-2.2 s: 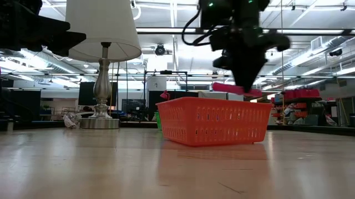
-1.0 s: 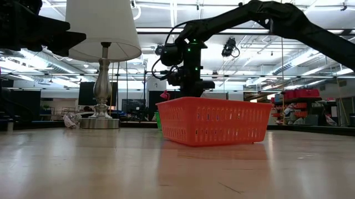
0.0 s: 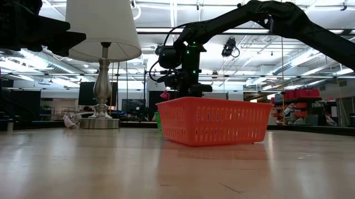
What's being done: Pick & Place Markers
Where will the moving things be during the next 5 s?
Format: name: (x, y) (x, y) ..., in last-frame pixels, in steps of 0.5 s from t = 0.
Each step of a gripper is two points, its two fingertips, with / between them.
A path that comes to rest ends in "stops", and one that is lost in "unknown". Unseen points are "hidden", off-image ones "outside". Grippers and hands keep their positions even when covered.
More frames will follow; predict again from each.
right gripper: (186, 116)/(190, 117) (187, 109)/(191, 110) (189, 109)/(195, 110) (194, 104)/(201, 105) (207, 97)/(215, 98) (234, 107)/(243, 107) (246, 122)/(260, 122) (249, 129)/(266, 130) (251, 130)/(267, 131) (253, 130)/(264, 132) (257, 130)/(263, 132)

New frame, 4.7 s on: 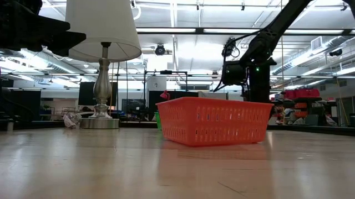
teal marker: hidden hidden hidden hidden hidden (230, 72) (219, 53) (213, 71) (211, 98) (216, 118) (217, 133)
right gripper: (254, 130)/(263, 132) (258, 129)/(262, 130) (259, 121)/(263, 122) (259, 112)/(263, 113) (252, 101)/(255, 102) (234, 74)/(238, 75) (223, 57)/(227, 59) (217, 75)/(222, 78) (215, 102)/(220, 105) (223, 121)/(229, 124) (219, 119)/(233, 123)

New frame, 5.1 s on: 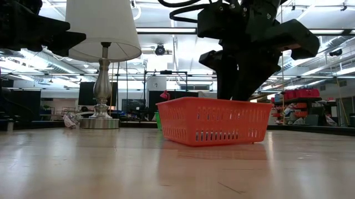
right gripper: (218, 119)/(234, 123) (212, 101)/(223, 106) (207, 84)/(213, 88) (202, 75)/(207, 80) (198, 79)/(207, 84) (204, 83)/(215, 88) (221, 90)/(231, 93) (234, 103)/(245, 105) (239, 117)/(254, 119) (244, 129)/(261, 131) (245, 131)/(260, 133)

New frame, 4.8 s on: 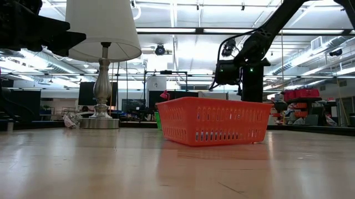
purple marker: hidden hidden hidden hidden hidden (245, 96) (231, 82) (216, 75) (204, 71) (206, 88) (210, 118)
right gripper: (244, 131)/(260, 133) (246, 132)/(261, 133) (261, 127)/(274, 124) (263, 119)/(269, 119) (259, 109)/(263, 110) (249, 96)/(253, 97) (236, 83)/(240, 85) (221, 77)/(225, 79) (210, 74)/(215, 76) (212, 90)/(218, 93) (213, 116)/(221, 120)

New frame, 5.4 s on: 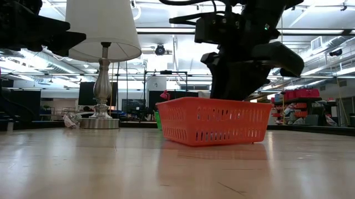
right gripper: (210, 118)/(225, 123) (187, 69)/(194, 76) (199, 80)/(207, 85) (210, 91)/(221, 95) (220, 102)/(234, 105) (226, 112)/(240, 115) (231, 123)/(246, 125) (236, 132)/(251, 133) (238, 132)/(249, 133) (249, 129)/(256, 130) (246, 121)/(250, 121)

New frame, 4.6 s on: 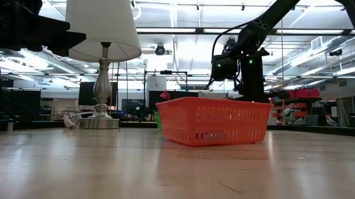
pink marker: hidden hidden (218, 95) (214, 90) (208, 84) (207, 62) (199, 77) (202, 112) (207, 131) (208, 134) (208, 134)
right gripper: (252, 128)/(257, 129) (245, 119)/(248, 119) (223, 100)/(226, 101) (216, 91)/(219, 92) (211, 85)/(215, 86) (211, 63)/(215, 65) (204, 78)/(209, 80) (207, 114)/(213, 116) (207, 128)/(220, 132) (204, 114)/(216, 118) (202, 99)/(209, 103)

